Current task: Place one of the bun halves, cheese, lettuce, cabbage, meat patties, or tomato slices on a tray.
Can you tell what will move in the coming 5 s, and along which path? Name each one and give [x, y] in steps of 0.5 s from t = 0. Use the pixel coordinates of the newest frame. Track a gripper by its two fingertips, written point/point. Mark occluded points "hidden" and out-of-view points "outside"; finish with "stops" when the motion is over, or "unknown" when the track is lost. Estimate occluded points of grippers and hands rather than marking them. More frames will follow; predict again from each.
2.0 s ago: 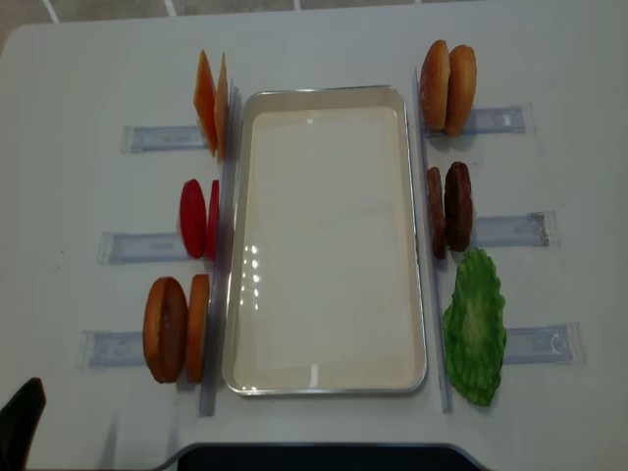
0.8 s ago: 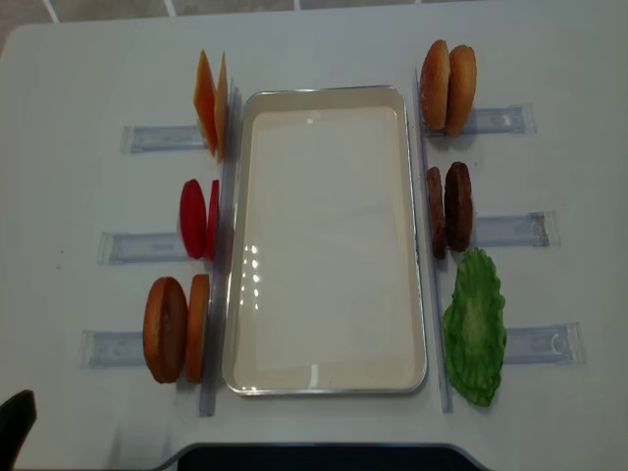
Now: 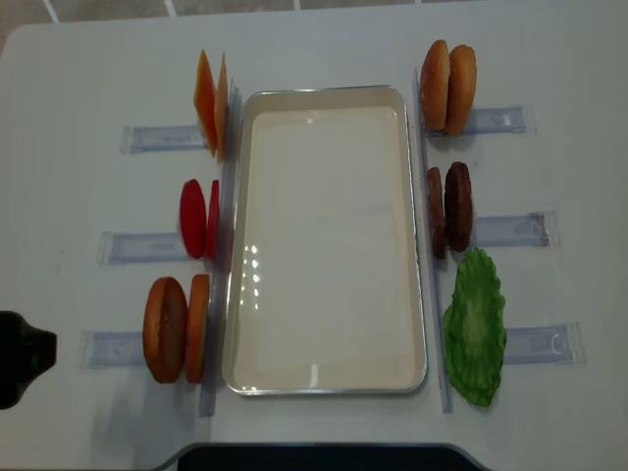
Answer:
robot's left gripper: outside/[49, 342] [6, 322]/[65, 314] [16, 285]/[74, 278] [13, 294]/[71, 286] [47, 297]/[106, 291] [90, 304]/[150, 297] [129, 318]/[189, 313] [154, 313]/[211, 307] [164, 316]/[220, 310] [165, 323]/[221, 318] [165, 327]/[219, 324]

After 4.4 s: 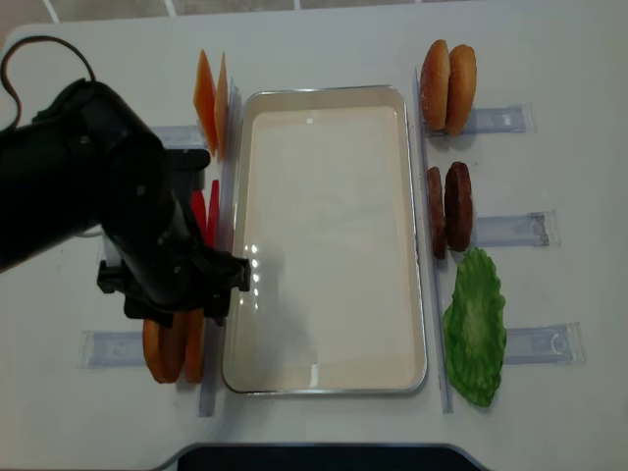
bun half with pale cut face: [197, 329] [194, 329] [191, 329] [184, 330] [173, 330] [197, 298] [235, 274] [275, 274] [315, 277] [350, 282] [350, 289]
robot's left gripper: [165, 322]/[221, 316] [166, 326]/[221, 323] [167, 333]/[193, 333] [164, 339]/[180, 338] [149, 334]/[165, 333] [171, 301]/[187, 299] [224, 272]/[239, 269] [289, 253]/[303, 249] [340, 268]/[353, 264] [360, 273]/[373, 268] [360, 280]/[373, 275]

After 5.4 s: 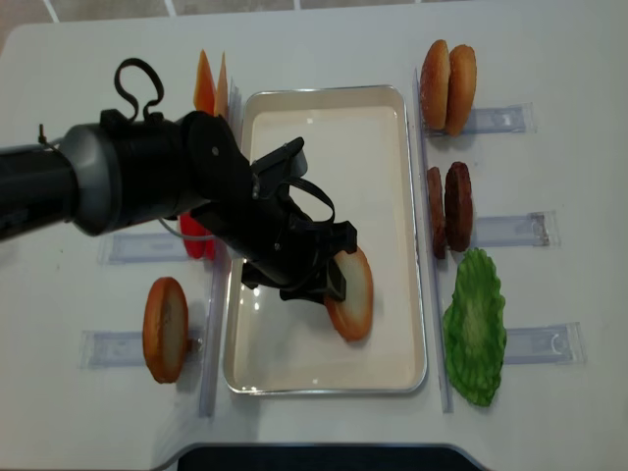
bun half with pale cut face: [348, 292] [346, 294] [339, 302] stops
robot's left gripper: [356, 287]/[368, 282] [343, 292]/[378, 279] [319, 306]/[375, 288] [288, 305]/[348, 292] [230, 287]/[298, 284] [220, 260]/[289, 257] [183, 230]/[253, 224] [114, 199]/[185, 188] [60, 186]/[131, 173] [6, 179]/[77, 163] outside/[26, 202]

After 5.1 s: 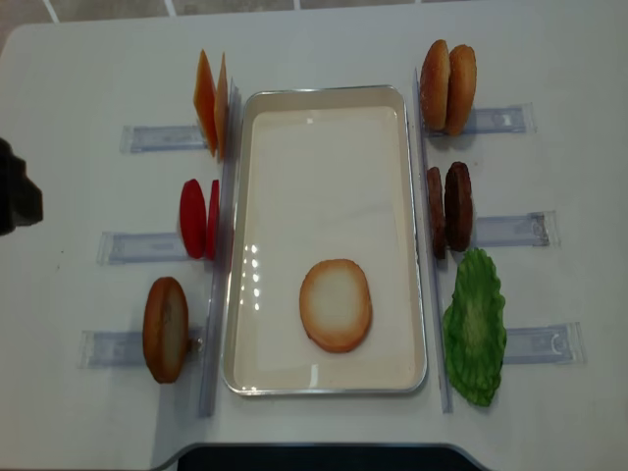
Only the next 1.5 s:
robot's left gripper: outside/[22, 214] outside outside/[23, 354] outside/[54, 361]

